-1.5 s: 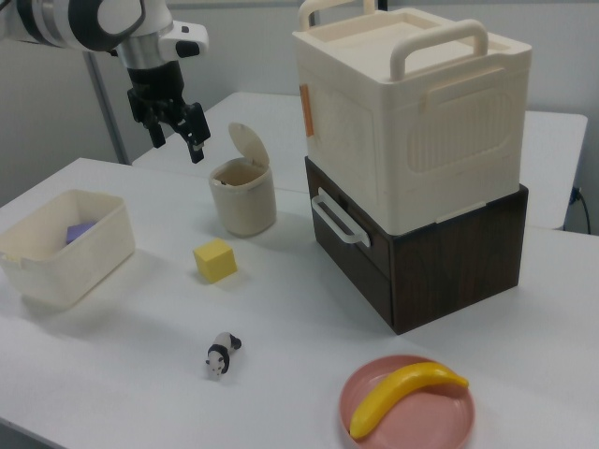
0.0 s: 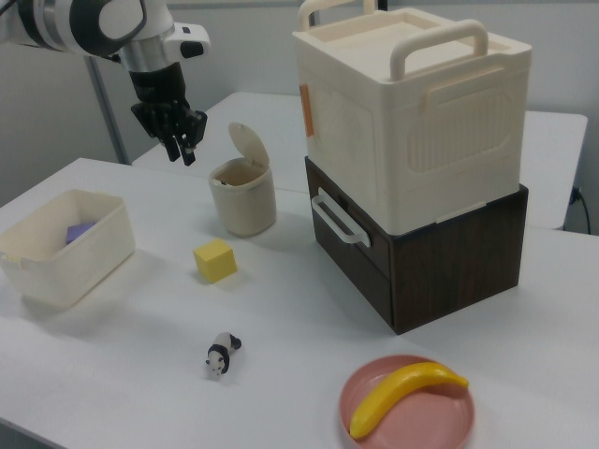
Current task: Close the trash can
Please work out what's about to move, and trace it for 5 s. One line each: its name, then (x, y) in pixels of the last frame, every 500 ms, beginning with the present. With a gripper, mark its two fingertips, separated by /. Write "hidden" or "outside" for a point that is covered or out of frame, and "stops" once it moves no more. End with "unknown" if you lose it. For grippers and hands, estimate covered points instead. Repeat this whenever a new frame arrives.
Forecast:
gripper: (192, 162)/(177, 158) (187, 162)/(186, 162) (220, 132)/(220, 132) (231, 118)/(231, 118) (251, 108)/(250, 108) (251, 96)/(251, 96) (250, 84)/(250, 84) (252, 98)/(252, 98) (252, 108)/(252, 108) (254, 117)/(254, 117) (252, 132)/(252, 132)

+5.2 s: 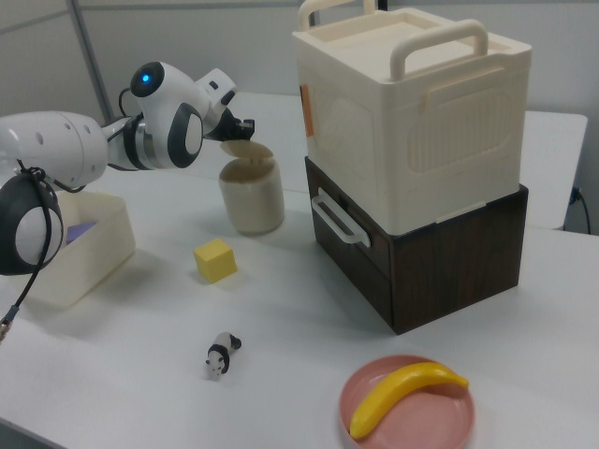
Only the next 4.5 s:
small cream trash can: (252, 189) (247, 190) (243, 192) (243, 193) (244, 198) stops
gripper: (248, 141)/(248, 141) (246, 140)/(246, 140) (248, 136)/(248, 136) (241, 137)/(240, 137) (242, 157)/(241, 157) (244, 178)/(244, 178) (245, 173)/(244, 174) (231, 145)/(216, 147) (200, 178)/(163, 175) (203, 171)/(170, 162)

